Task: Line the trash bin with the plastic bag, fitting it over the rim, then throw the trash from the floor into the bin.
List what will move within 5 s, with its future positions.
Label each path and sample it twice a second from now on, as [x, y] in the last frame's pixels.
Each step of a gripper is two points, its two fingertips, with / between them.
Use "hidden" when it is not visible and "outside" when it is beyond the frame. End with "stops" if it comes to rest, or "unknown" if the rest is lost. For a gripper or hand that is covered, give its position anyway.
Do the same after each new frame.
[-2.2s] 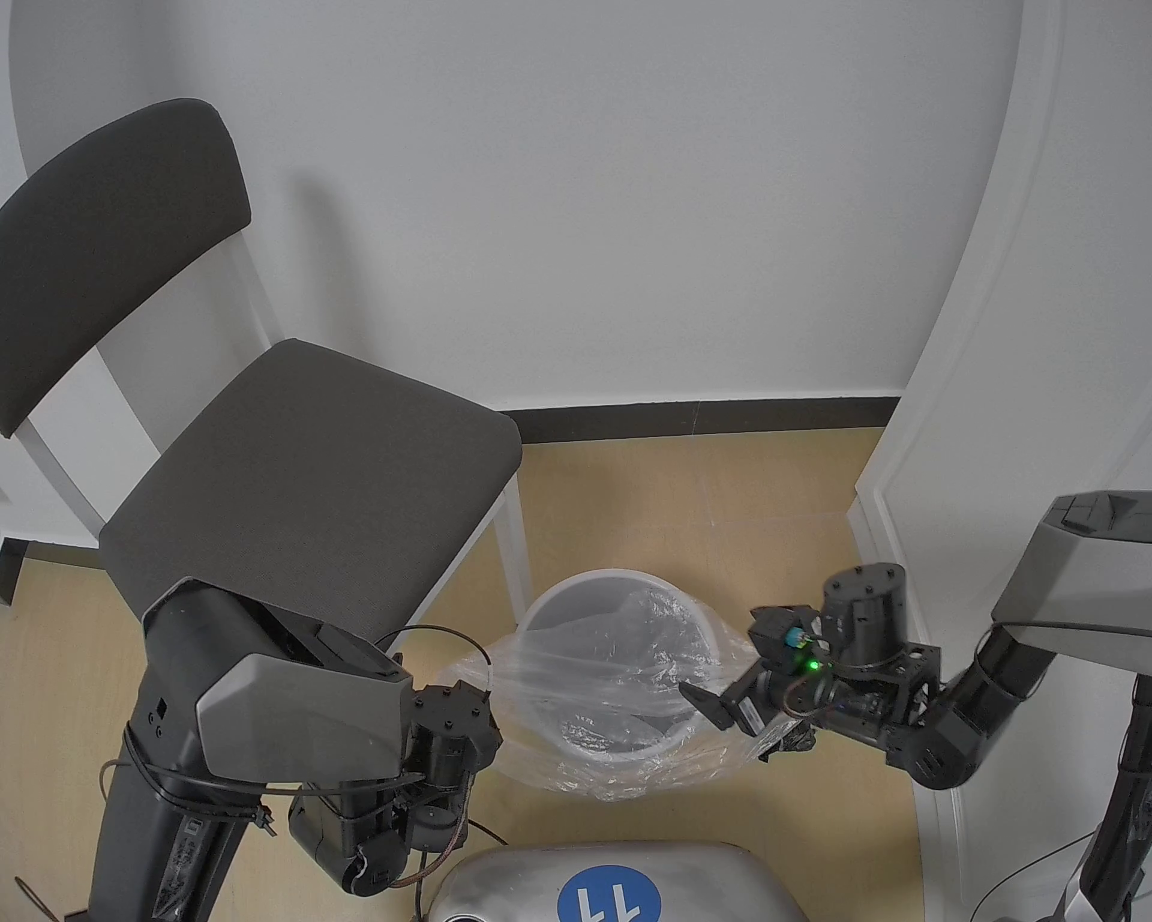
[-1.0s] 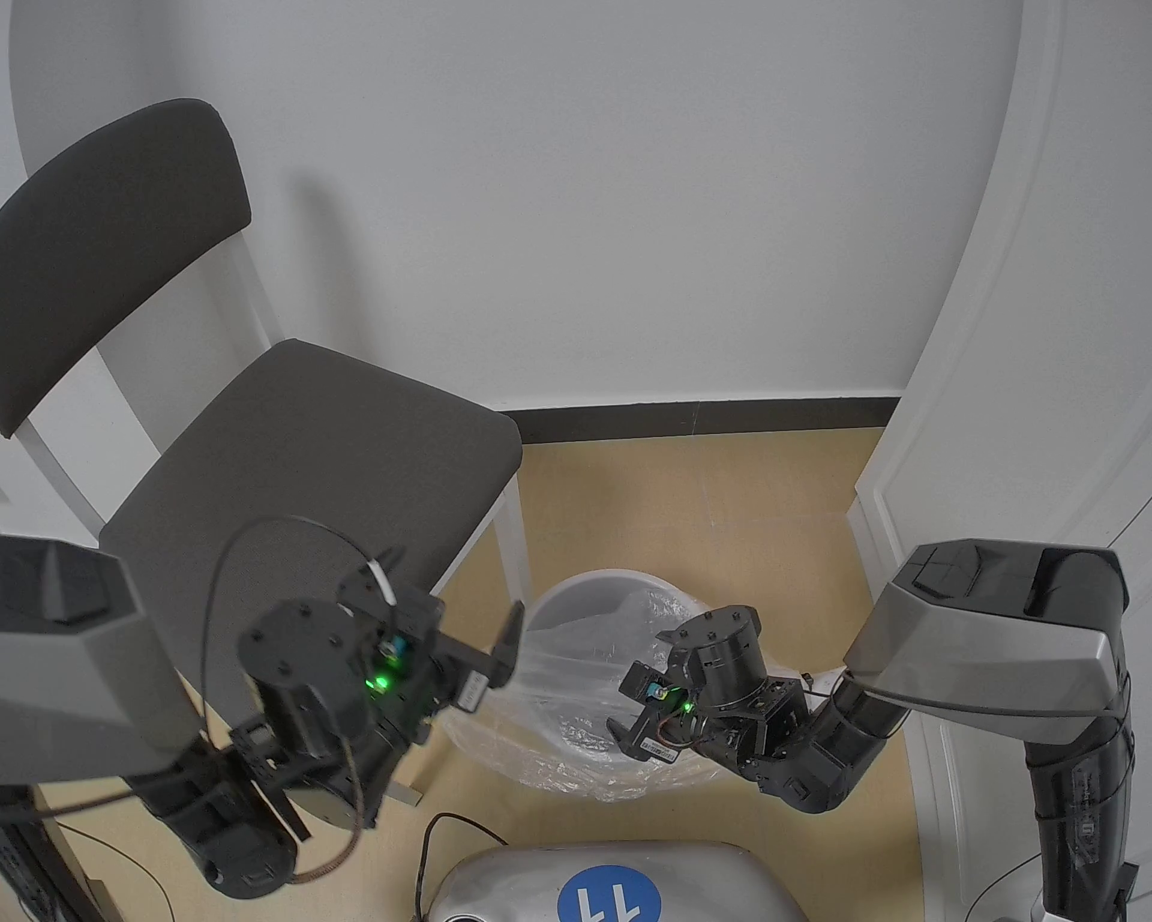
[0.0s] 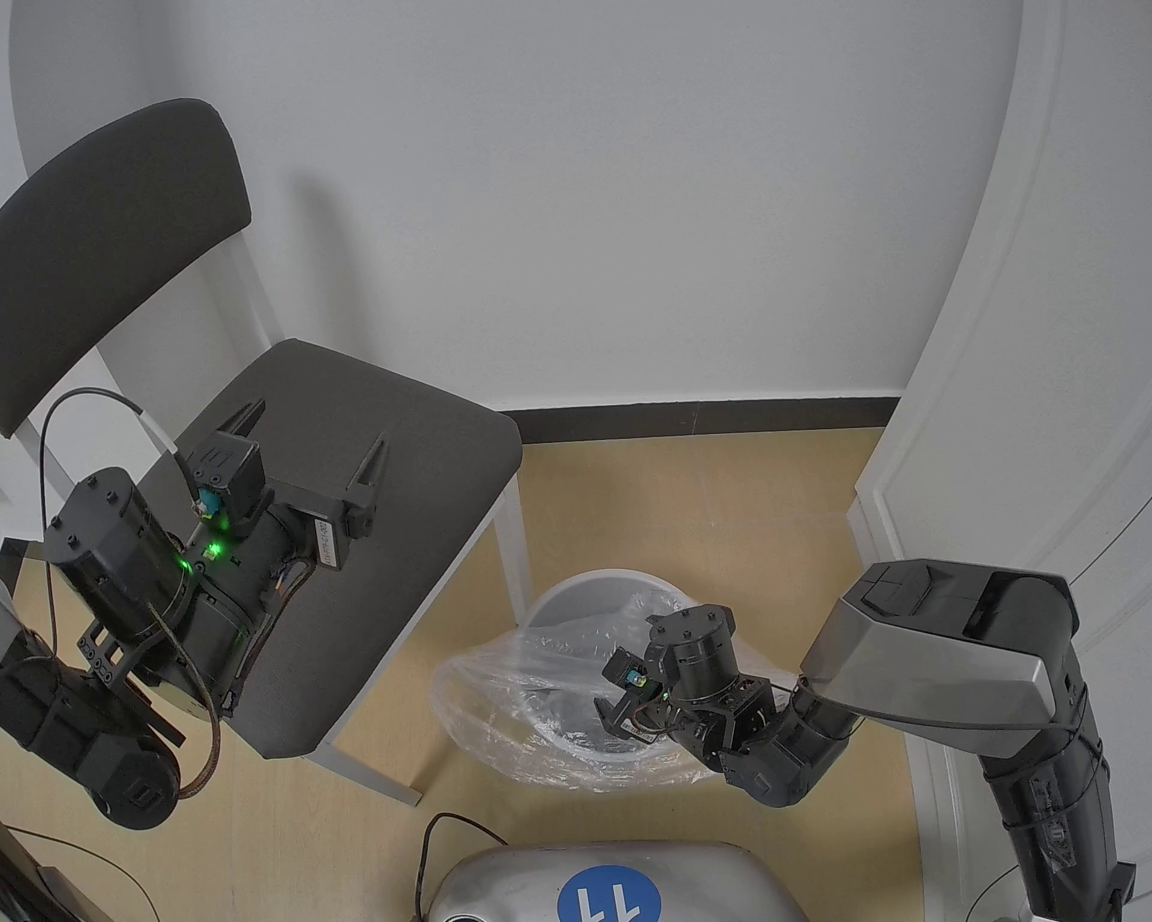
clear plastic bag: [599, 697] [595, 695] [591, 693] [589, 691] [589, 692] [590, 693] [594, 676] [599, 653] [598, 645] stops
robot's left gripper: [262, 410]/[380, 443] [266, 414]/[383, 447] [267, 416]/[384, 450] [269, 418]/[386, 452] [272, 421]/[388, 458] [273, 422]/[389, 458] [274, 425]/[390, 461] [272, 429]/[385, 465] [270, 429]/[383, 465] [271, 431]/[384, 468] [331, 468]/[454, 526]
robot's right gripper: [601, 696]/[650, 623] [601, 678]/[652, 604] [592, 672]/[644, 596] [587, 669]/[639, 593] [595, 696]/[643, 623] [607, 651]/[610, 647] [626, 576]/[629, 572] [617, 498]/[620, 495] [625, 508]/[635, 502] [591, 494]/[665, 458] [622, 570]/[694, 527]

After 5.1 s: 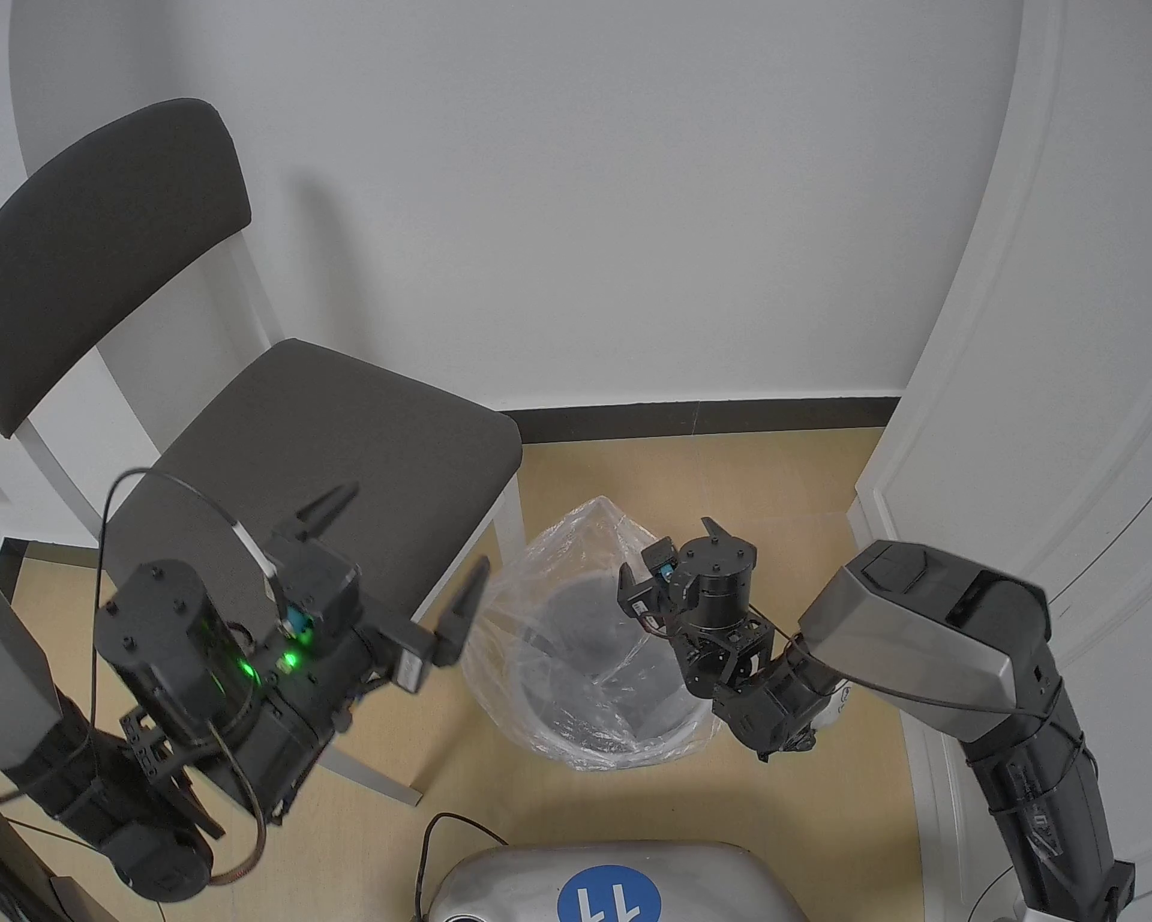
robot's left gripper: [357, 494]/[481, 565] [438, 600]/[554, 692] [444, 610]/[557, 701] stops
robot's right gripper: [629, 565]/[704, 522] [683, 618]/[755, 571] [667, 607]/[742, 567] [654, 605]/[736, 572] [649, 564]/[733, 542] [675, 564]/[754, 547] [694, 568]/[767, 560] [703, 593]/[773, 585] [705, 602]/[775, 595] [734, 559]/[810, 550] [679, 625]/[763, 600]

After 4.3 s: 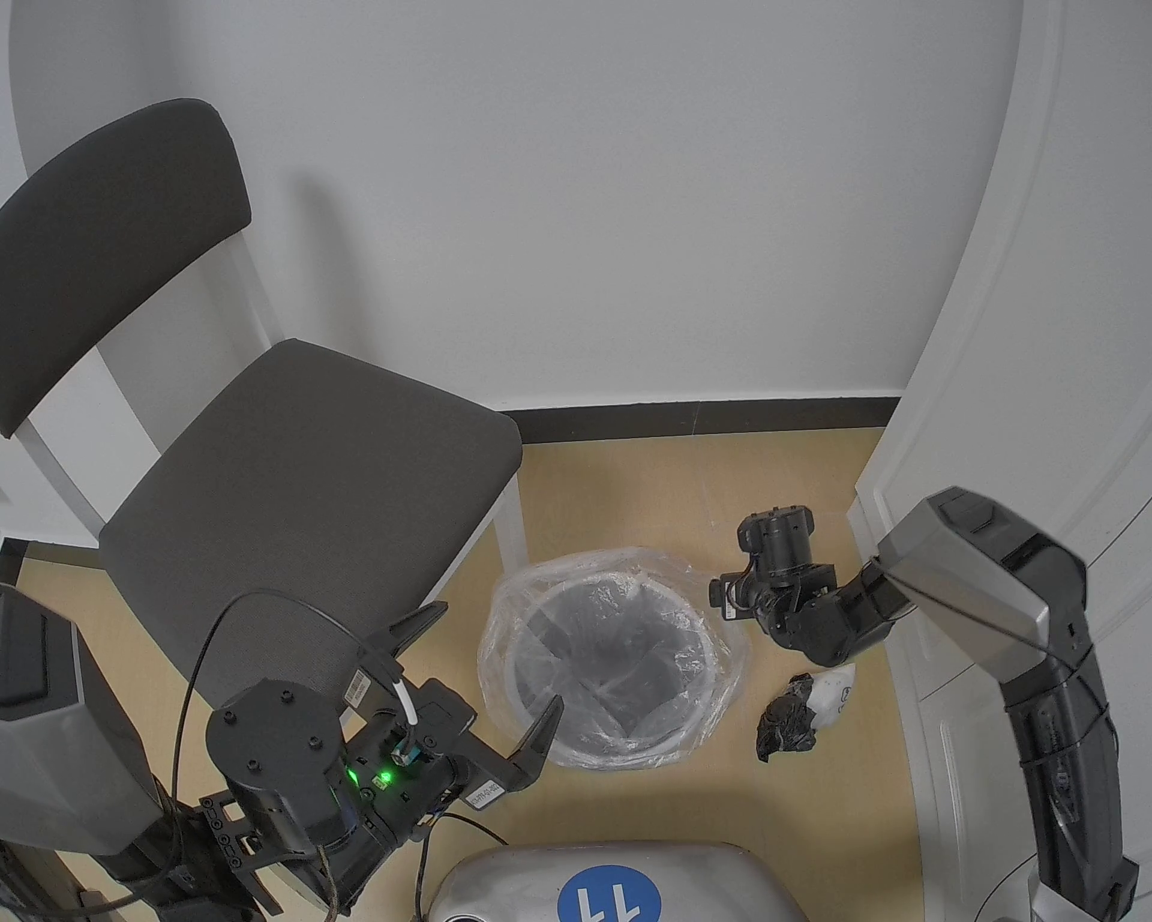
clear plastic bag: [612, 659] [612, 659] [612, 659] [628, 655] [660, 648] [664, 652] [675, 661] [700, 702] [696, 711] stops
white round trash bin: [616, 666] [616, 666] [616, 666] [633, 662] [663, 653] [667, 660] [680, 675] [698, 709] [695, 720] stops
robot's left gripper: [443, 613]/[552, 702] [444, 610]/[556, 701] [446, 609]/[559, 700] [449, 609]/[562, 701] [452, 609]/[565, 702] [452, 609]/[566, 703] [452, 607]/[567, 701] [458, 612]/[571, 707] [559, 609]/[661, 692] [587, 604]/[670, 669] [540, 604]/[615, 653]
robot's right gripper: [719, 583]/[791, 575] [705, 586]/[789, 566] [670, 650]/[751, 624] [706, 649]/[780, 627] [730, 626]/[804, 605] [723, 666]/[798, 635] [768, 648]/[839, 612] [763, 628]/[835, 595] [760, 636]/[838, 611] [771, 643]/[846, 623] [778, 656]/[850, 638]

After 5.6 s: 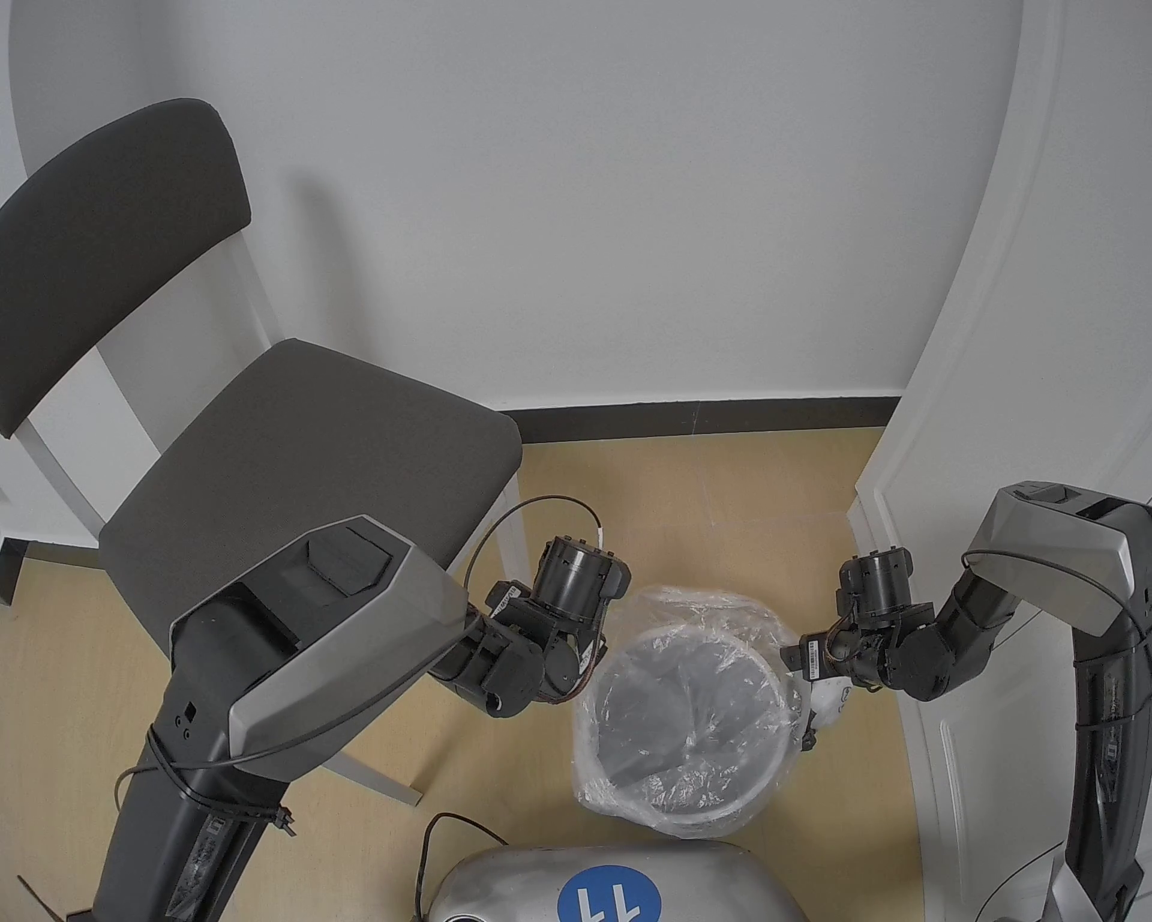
clear plastic bag: [688, 713] [689, 722] [687, 724] [686, 724] [686, 724] [686, 724] [684, 712] [685, 697] [686, 684] stops
white round trash bin: [689, 720] [689, 719] [689, 719] [689, 719] [689, 719] [689, 719] [686, 709] [688, 697] [689, 686] stops
robot's left gripper: [511, 592]/[582, 636] [506, 609]/[574, 652] [486, 611]/[557, 654] [468, 621]/[549, 666] [454, 653]/[539, 698] [454, 658]/[539, 701] [454, 664]/[539, 705] [454, 669]/[541, 707] [460, 677]/[547, 715] [473, 685]/[561, 723] [464, 689]/[554, 726]
robot's right gripper: [787, 651]/[856, 637] [790, 667]/[858, 653] [793, 646]/[863, 632] [789, 689]/[864, 662] [793, 783]/[863, 735] [791, 777]/[852, 721] [777, 722]/[837, 668] [772, 689]/[832, 641] [806, 636]/[865, 597] [802, 646]/[861, 607] [779, 627]/[837, 582]

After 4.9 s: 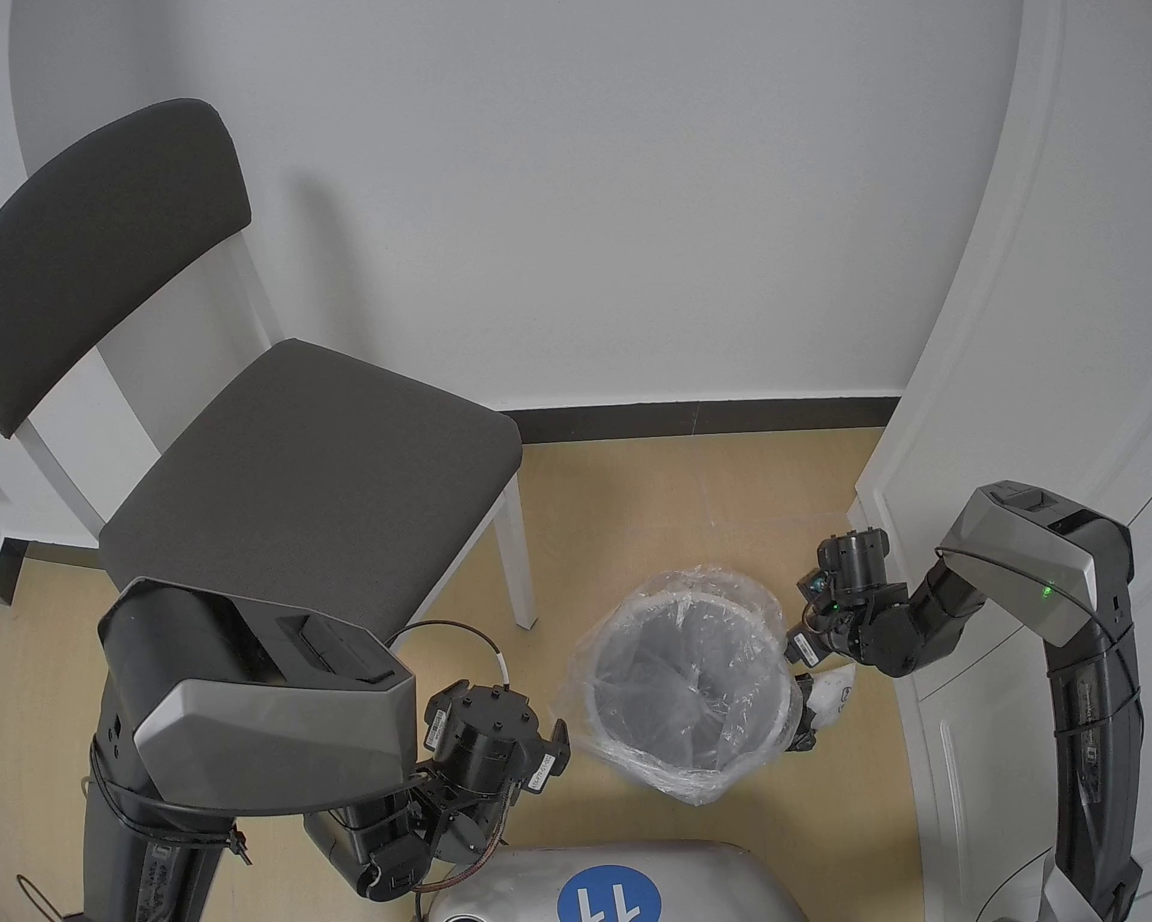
clear plastic bag: [686, 684] [684, 684] [682, 683] [680, 682] [680, 684] [679, 685] [679, 686] [680, 693] [672, 684] [653, 648] [652, 645]
white round trash bin: [689, 686] [686, 685] [683, 685] [680, 684] [679, 685] [678, 685] [677, 686] [683, 688] [675, 677] [653, 642] [652, 637]
robot's right gripper: [787, 639]/[844, 593] [754, 599]/[813, 558] [801, 589]/[866, 555] [736, 616]/[817, 605] [704, 663]/[794, 663] [728, 726]/[815, 721] [783, 752]/[870, 742] [794, 788]/[880, 766] [760, 755]/[839, 721] [774, 682]/[848, 657] [770, 665]/[840, 638]

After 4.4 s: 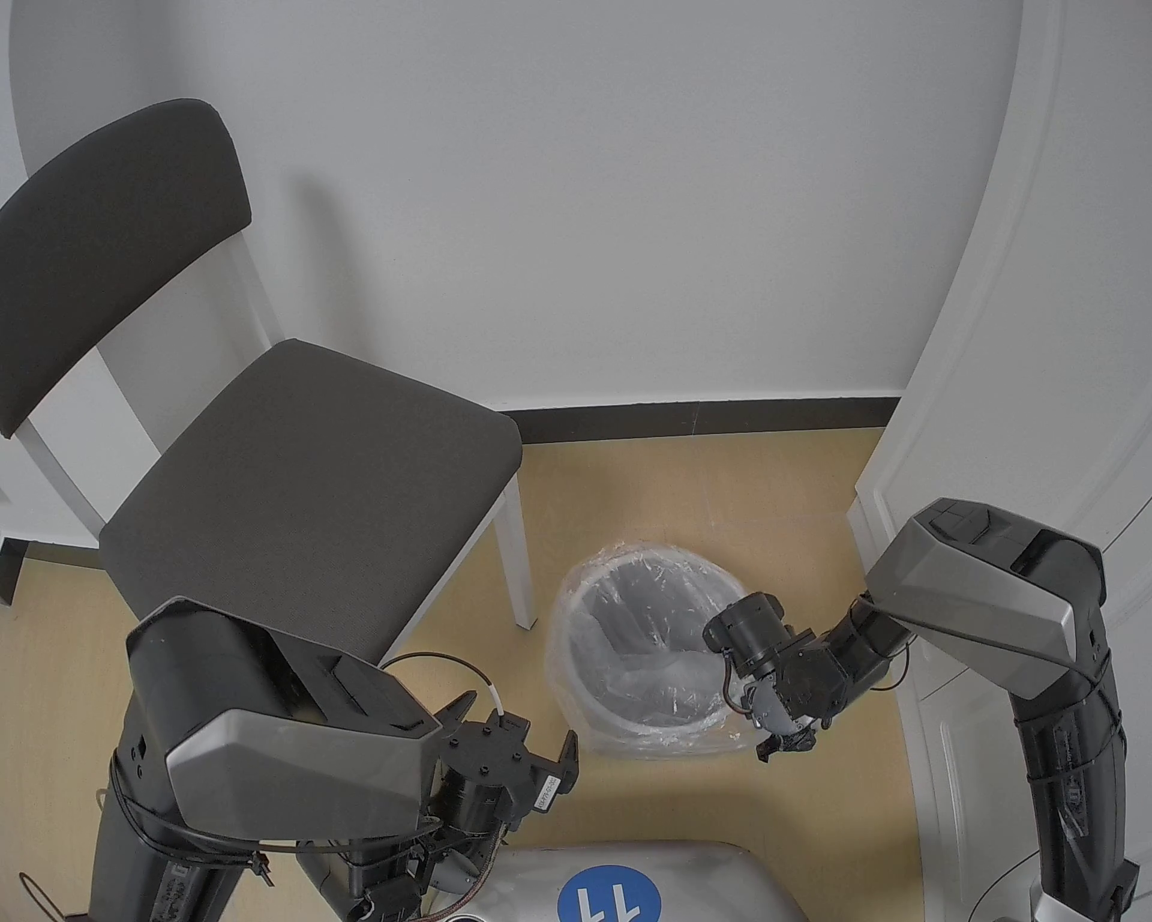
robot's left gripper: [473, 699]/[566, 736] [473, 696]/[567, 732] [476, 679]/[570, 711] [527, 645]/[616, 686] [591, 565]/[676, 609] [593, 589]/[664, 637] [576, 598]/[650, 639] [538, 630]/[615, 671] [574, 576]/[654, 605] [550, 634]/[629, 666] [507, 689]/[589, 728]
robot's right gripper: [769, 697]/[843, 669] [771, 663]/[842, 638] [765, 693]/[837, 667] [758, 690]/[834, 667] [799, 636]/[869, 623] [863, 587]/[926, 579] [878, 576]/[940, 569] [874, 579]/[936, 569] [869, 587]/[931, 577] stops

